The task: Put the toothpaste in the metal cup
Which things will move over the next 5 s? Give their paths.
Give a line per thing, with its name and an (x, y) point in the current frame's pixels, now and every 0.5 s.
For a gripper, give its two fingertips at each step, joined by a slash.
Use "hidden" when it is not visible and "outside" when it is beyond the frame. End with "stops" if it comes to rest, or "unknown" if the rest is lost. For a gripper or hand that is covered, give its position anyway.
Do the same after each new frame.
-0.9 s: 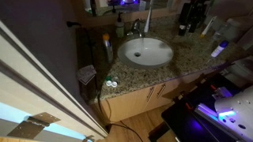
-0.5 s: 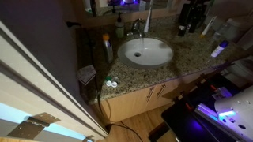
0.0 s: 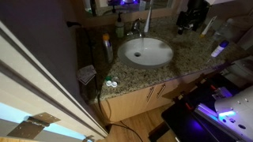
toothpaste tube: (187, 27) (187, 27) (187, 27) (187, 27) (187, 27) (187, 27) (187, 27) (187, 27) (187, 27) (187, 26) (191, 18)
black robot gripper: (179, 34)/(195, 31) (191, 15)/(206, 17) (186, 15)/(202, 17) (187, 15)/(202, 18) (180, 22)/(195, 27) (178, 22)/(191, 28) (177, 23)/(188, 29) (178, 25)/(187, 31) (179, 26)/(185, 32) (181, 28)/(182, 29) (186, 20)/(188, 22)

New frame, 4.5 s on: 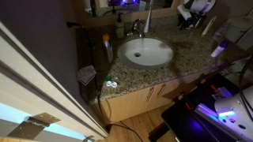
toothpaste tube: (187, 27) (191, 19) (195, 11) (199, 4) (205, 4) (211, 4) (209, 5) (208, 7) (204, 9) (203, 12) (202, 14)
black robot gripper: (180, 28)/(182, 30) (186, 21)/(187, 22) (191, 13)/(193, 15) (196, 6)/(198, 7) (203, 3)/(206, 4) (210, 0)/(213, 0) (209, 0)/(211, 1) (207, 0)/(210, 2) (204, 2)/(206, 4) outside outside

